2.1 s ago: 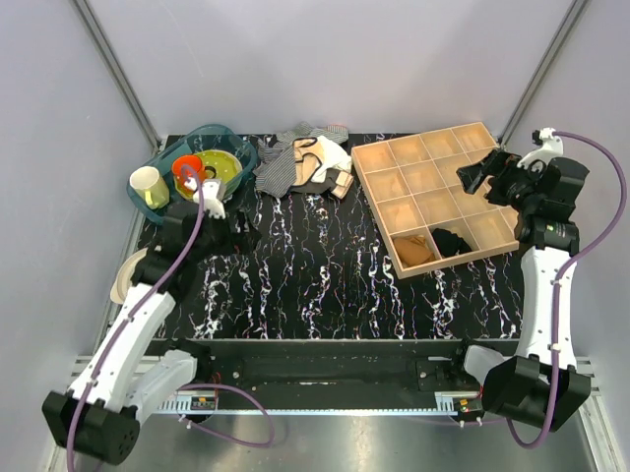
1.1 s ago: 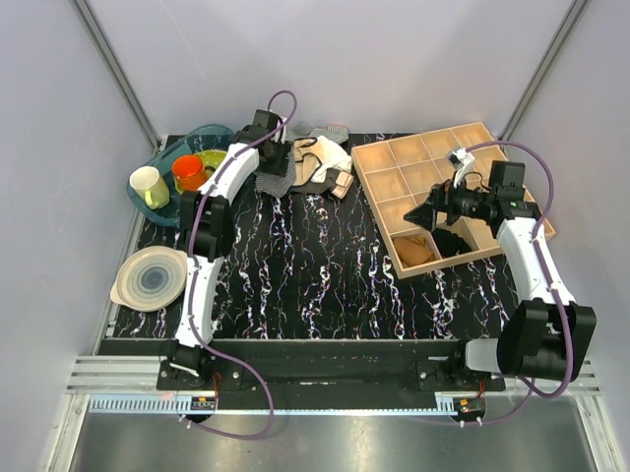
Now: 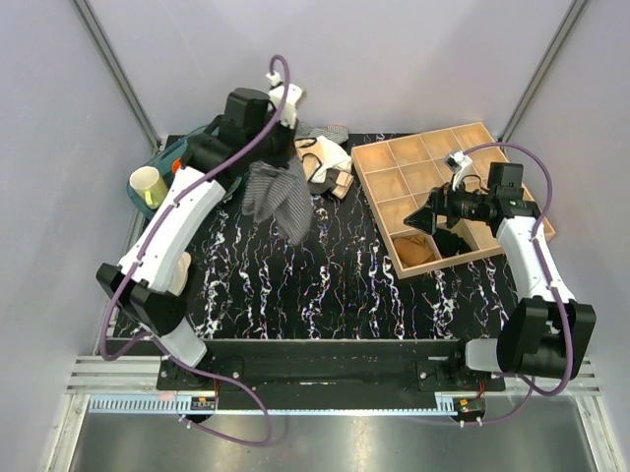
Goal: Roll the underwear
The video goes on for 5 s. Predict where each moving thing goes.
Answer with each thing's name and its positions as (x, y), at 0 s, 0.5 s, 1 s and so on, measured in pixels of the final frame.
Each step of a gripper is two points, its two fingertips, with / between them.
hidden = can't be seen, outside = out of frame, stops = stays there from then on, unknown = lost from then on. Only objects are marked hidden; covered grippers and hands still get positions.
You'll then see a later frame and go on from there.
grey striped underwear: (279, 197) (305, 246) (311, 256) (311, 256) (311, 256) (311, 256) (311, 257) (324, 272) (341, 289) (335, 249) (335, 249)
robot's left gripper: (295, 151)/(295, 151) (275, 236)/(276, 236) (224, 211)/(252, 220) (228, 231)/(255, 241) (268, 243)/(290, 252) (308, 275)/(333, 274) (314, 278)/(319, 278) (314, 284)/(315, 284) (283, 261)/(284, 261) (262, 237)/(283, 242) (234, 235)/(264, 244)
robot's right gripper: (406, 221)/(422, 209) (397, 229)/(412, 213) (363, 288)/(357, 260) (350, 271)/(350, 256) (340, 263)/(340, 263) (326, 258)/(326, 258) (327, 258)/(327, 258) (342, 260)/(342, 260) (335, 229)/(335, 229) (359, 220)/(368, 207) (343, 221)/(350, 209)

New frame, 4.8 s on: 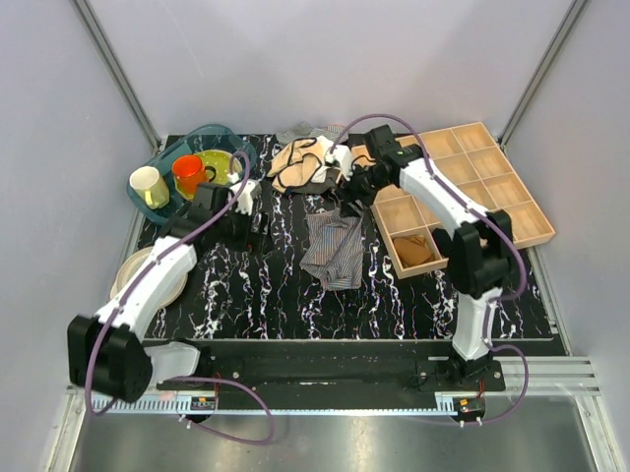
grey striped underwear: (335, 249) (335, 249) (335, 249) (335, 249) (334, 252) (307, 258) (287, 273) (296, 258) (301, 250) (303, 255) (310, 276)
robot's left gripper: (246, 239)/(273, 247) (240, 234)/(268, 243) (284, 220)/(300, 219) (304, 219)/(315, 218) (305, 222)/(305, 222) (243, 203)/(243, 203) (224, 223)/(224, 223) (258, 191)/(272, 192) (194, 195)/(232, 200) (206, 231)/(240, 237) (217, 234)/(249, 240)
robot's right gripper: (343, 216)/(350, 201) (352, 224)/(352, 224) (356, 222)/(356, 222) (354, 224)/(354, 224) (355, 224)/(355, 224) (356, 226)/(356, 226) (358, 232)/(358, 232) (365, 234)/(373, 222) (370, 286)/(357, 269) (356, 289)/(353, 286) (332, 322)/(325, 313)

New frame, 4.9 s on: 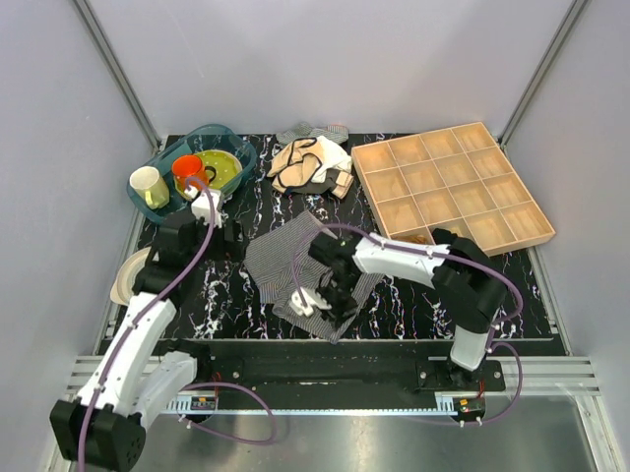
grey striped underwear: (310, 276) (310, 276) (310, 276) (310, 276) (310, 276) (310, 276) (307, 260) (309, 254) (315, 262) (323, 267) (326, 268)
robot's left gripper: (215, 233)/(247, 240) (227, 241)/(253, 236) (234, 248)/(251, 244) (235, 251)/(248, 248) (240, 250)/(246, 248) (243, 248)/(243, 248) (240, 229)/(240, 229) (251, 214)/(251, 214) (268, 238)/(268, 238) (288, 275)/(288, 275) (307, 293)/(307, 293)
robot's right gripper: (336, 328)/(329, 321) (317, 217)/(316, 203) (307, 218)/(310, 206) (306, 218)/(312, 208) (305, 216)/(310, 208) (307, 215)/(307, 215) (308, 198)/(308, 198) (323, 190)/(323, 190) (347, 209)/(347, 209) (361, 238)/(361, 238) (368, 247)/(368, 247)

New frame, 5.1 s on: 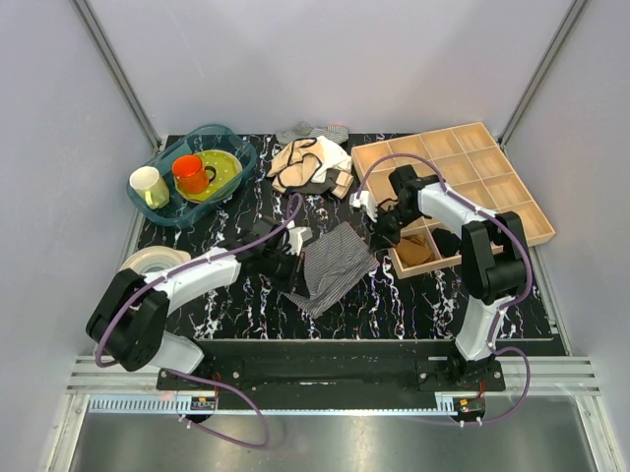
grey striped underwear: (326, 268) (326, 269) (324, 269) (322, 269) (320, 269) (320, 270) (321, 274) (320, 269) (317, 262) (315, 258) (314, 256)
robot's left gripper: (309, 296)/(309, 296) (301, 303)/(312, 306) (294, 254)/(315, 267) (316, 292)/(325, 317) (320, 301)/(324, 316) (324, 309)/(324, 309) (325, 307)/(325, 307) (312, 293)/(312, 293) (301, 262)/(301, 262) (292, 256)/(292, 256) (274, 239)/(283, 243)
robot's right gripper: (371, 251)/(371, 251) (380, 262)/(380, 254) (379, 276)/(368, 257) (374, 272)/(365, 261) (370, 268)/(368, 265) (371, 270)/(371, 269) (373, 276)/(373, 276) (365, 257)/(365, 256) (355, 237)/(355, 237) (350, 232)/(350, 230) (341, 226)/(345, 214)

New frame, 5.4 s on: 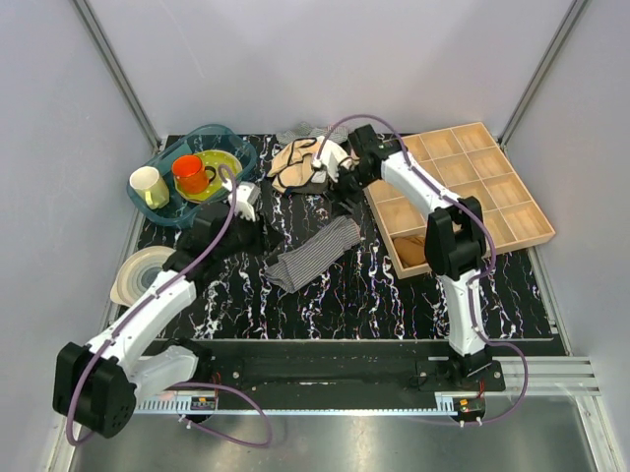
robot's left gripper: (275, 234)/(285, 236) (299, 261)/(304, 261) (292, 267)/(295, 267) (289, 268)/(292, 267) (280, 259)/(287, 258) (282, 239)/(289, 238) (291, 227)/(297, 226) (292, 220)/(301, 220) (271, 187)/(282, 187) (254, 231)/(268, 234) (306, 282)/(313, 298)
robot's right gripper: (332, 217)/(334, 201) (334, 228)/(329, 211) (322, 236)/(315, 219) (321, 242)/(316, 225) (322, 239)/(321, 237) (326, 264)/(330, 259) (339, 241)/(346, 228) (353, 279)/(334, 252) (346, 285)/(326, 269) (346, 280)/(332, 269) (338, 273)/(336, 271)

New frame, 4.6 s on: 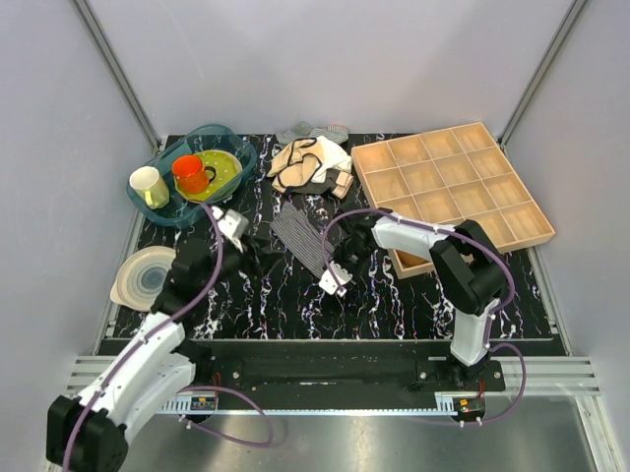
grey striped underwear: (311, 246) (313, 248) (325, 261) (324, 260) (324, 260) (324, 255) (323, 249) (320, 246) (318, 247) (324, 257) (330, 265)
robot's left gripper: (270, 241)/(283, 251) (312, 295)/(318, 311) (320, 305)/(325, 321) (330, 291)/(337, 309) (336, 296)/(337, 296) (333, 292)/(333, 293) (324, 281)/(324, 281) (322, 279)/(322, 279) (311, 267)/(315, 269) (310, 289)/(315, 301) (330, 296)/(336, 316)
robot's right gripper: (342, 276)/(332, 268) (342, 280)/(340, 278) (344, 295)/(343, 294) (343, 295)/(343, 294) (344, 295)/(343, 294) (356, 270)/(351, 260) (358, 304)/(343, 286) (340, 291)/(329, 277) (333, 278)/(329, 273) (339, 293)/(337, 291) (342, 296)/(340, 294)

